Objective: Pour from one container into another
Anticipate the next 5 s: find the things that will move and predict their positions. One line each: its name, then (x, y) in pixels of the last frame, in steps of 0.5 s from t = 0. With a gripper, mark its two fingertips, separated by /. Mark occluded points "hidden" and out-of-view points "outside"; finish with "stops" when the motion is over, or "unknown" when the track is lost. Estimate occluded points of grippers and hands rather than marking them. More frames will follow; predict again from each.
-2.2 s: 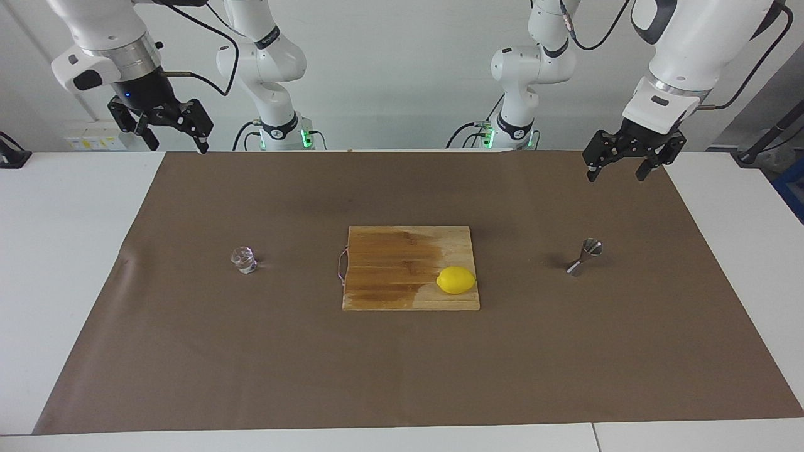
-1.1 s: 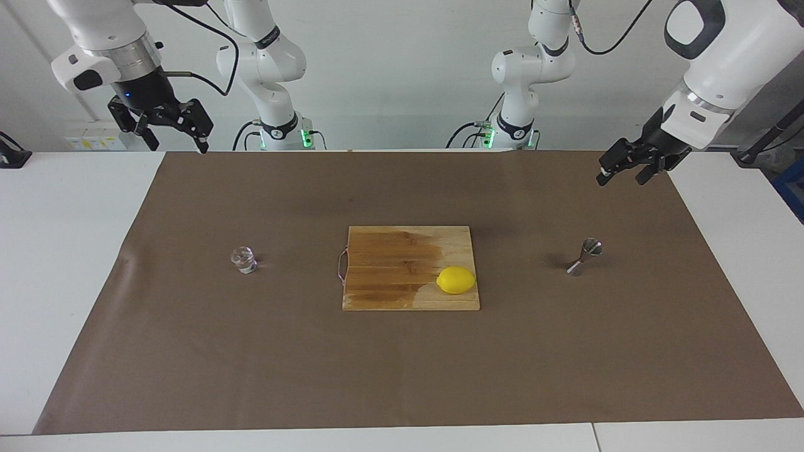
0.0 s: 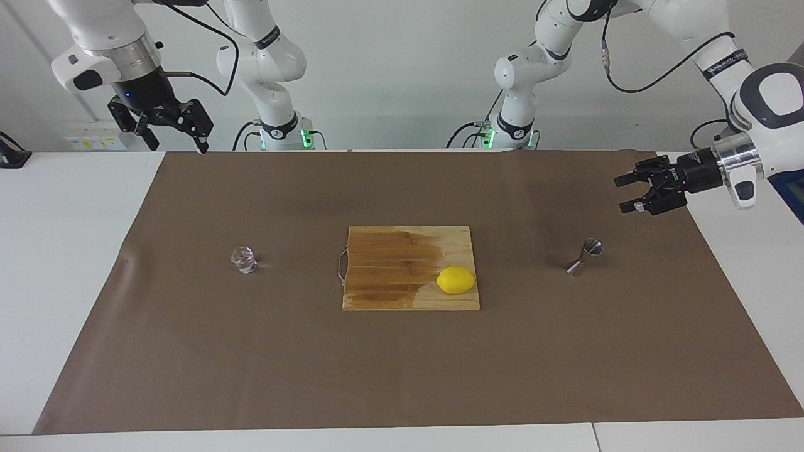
robot's left gripper: (623, 208)/(618, 184) (626, 216)/(616, 189) (631, 236)/(617, 206) (627, 240)/(615, 207) (616, 249)/(607, 215) (611, 256)/(603, 223) (616, 259)/(607, 226) (612, 264)/(603, 231) (608, 264)/(598, 232) (604, 268)/(594, 236) (601, 268)/(592, 236)

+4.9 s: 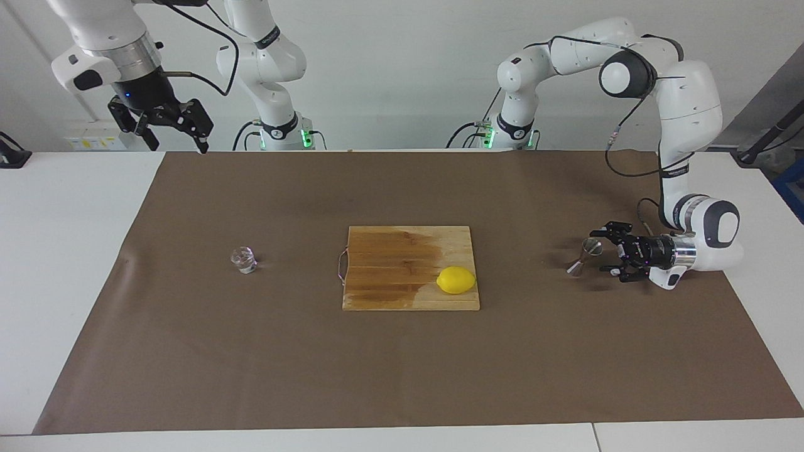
metal jigger: (584, 257) (584, 257) (584, 257) (583, 257) (577, 254) (549, 249) (494, 249) (431, 241) (402, 234) (392, 235) (384, 242)
robot's left gripper: (602, 268)/(593, 236) (596, 268)/(587, 236) (592, 264)/(585, 240) (589, 260)/(584, 243) (584, 256)/(580, 240) (558, 246)/(555, 230) (488, 246)/(488, 229) (425, 238)/(428, 222) (387, 224)/(392, 208) (381, 228)/(385, 212) (376, 239)/(380, 223)

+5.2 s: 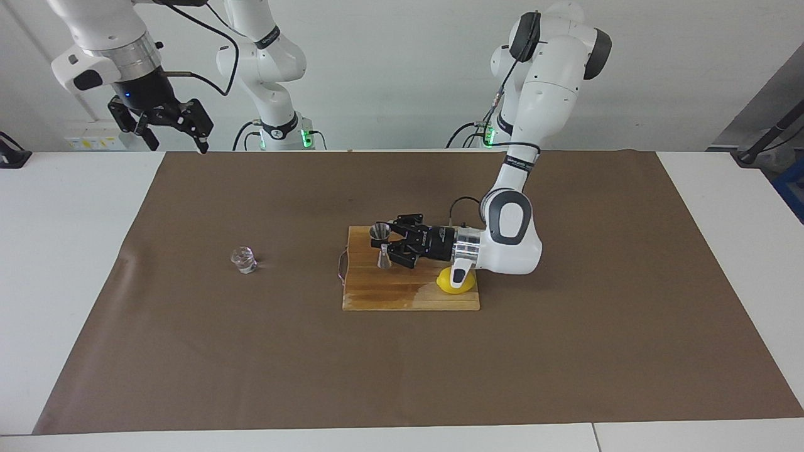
metal jigger: (382, 245) (372, 249) (368, 255) (367, 257) stops
robot's left gripper: (373, 242)/(377, 227) (362, 246)/(366, 231) (357, 252)/(362, 237) (355, 256)/(360, 241) (355, 257)/(359, 243) (357, 262)/(363, 242) (360, 267)/(367, 240) (373, 272)/(380, 242) (417, 267)/(420, 235) (503, 252)/(505, 223) (565, 226)/(583, 212)
robot's right gripper: (157, 147)/(203, 150) (157, 147)/(203, 150) (157, 147)/(203, 150) (157, 147)/(203, 150) (157, 147)/(203, 150) (157, 147)/(203, 150) (157, 147)/(203, 150) (157, 147)/(203, 150) (157, 147)/(203, 150) (143, 155)/(192, 154) (136, 203)/(182, 187)

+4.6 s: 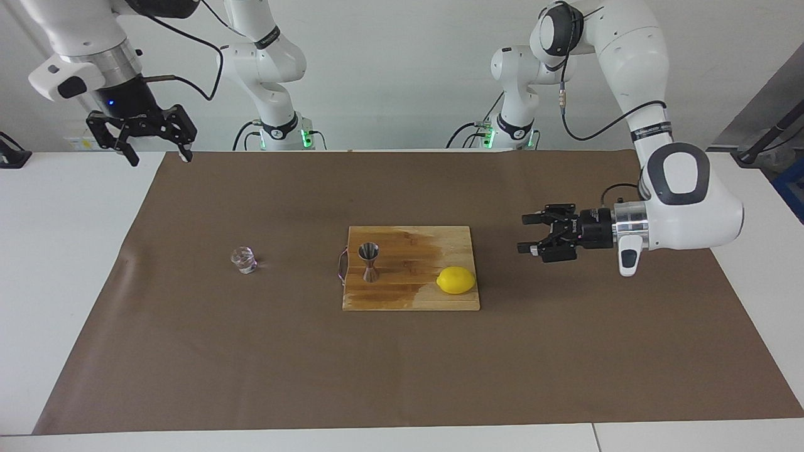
robot's left gripper: (516, 248)/(520, 222) (573, 222)/(594, 210) (613, 203)/(650, 198) (610, 198)/(650, 196) (606, 201)/(649, 202) (605, 201)/(648, 201) (610, 200)/(652, 200) (612, 197)/(655, 196) (611, 199)/(653, 196) (617, 196)/(659, 192) (614, 193)/(654, 189)
robot's right gripper: (138, 162)/(188, 158) (140, 210)/(184, 192) (162, 257)/(197, 228) (194, 273)/(218, 241) (228, 270)/(243, 237) (235, 273)/(247, 241) (237, 275)/(250, 243) (240, 273)/(250, 248) (242, 273)/(251, 249) (244, 272)/(251, 254) (244, 274)/(251, 258)

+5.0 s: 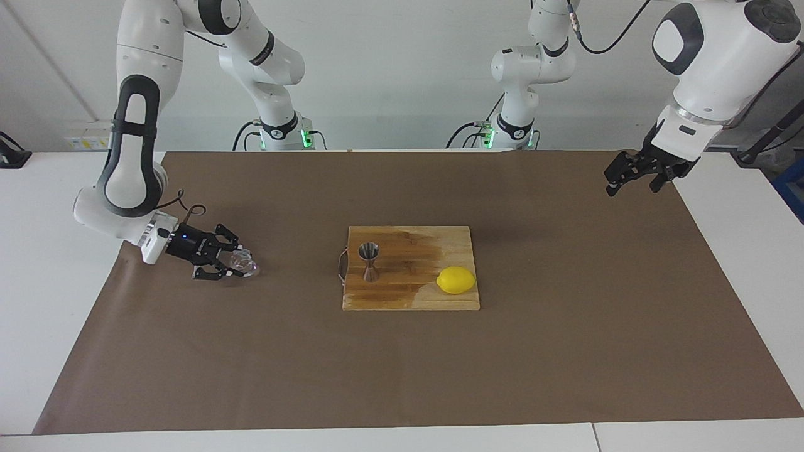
small clear glass: (245, 262) (260, 270) (290, 262) (318, 255) (337, 250) (346, 245) (349, 242) (352, 239) stops
robot's right gripper: (244, 275)/(251, 258) (262, 282)/(269, 264) (295, 279)/(302, 260) (320, 270)/(326, 251) (337, 264)/(343, 246) (343, 259)/(349, 241) (347, 254)/(354, 237) (347, 253)/(354, 236) stops

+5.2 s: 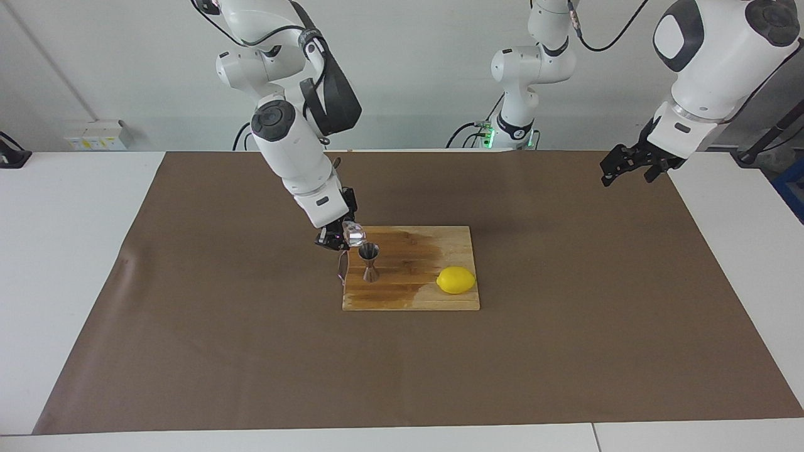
small clear glass: (353, 235) (352, 237) (357, 242) (357, 244) (361, 245) (359, 246) (360, 246) (363, 244) (319, 245) (236, 258) (216, 256)
robot's right gripper: (346, 248)/(354, 231) (345, 250)/(352, 233) (348, 254)/(355, 237) (347, 254)/(354, 237) (352, 255)/(359, 237) (349, 256)/(356, 239) (349, 257)/(356, 240) (355, 254)/(363, 237) (315, 260)/(323, 240) (237, 273)/(247, 253) (216, 268)/(223, 251)

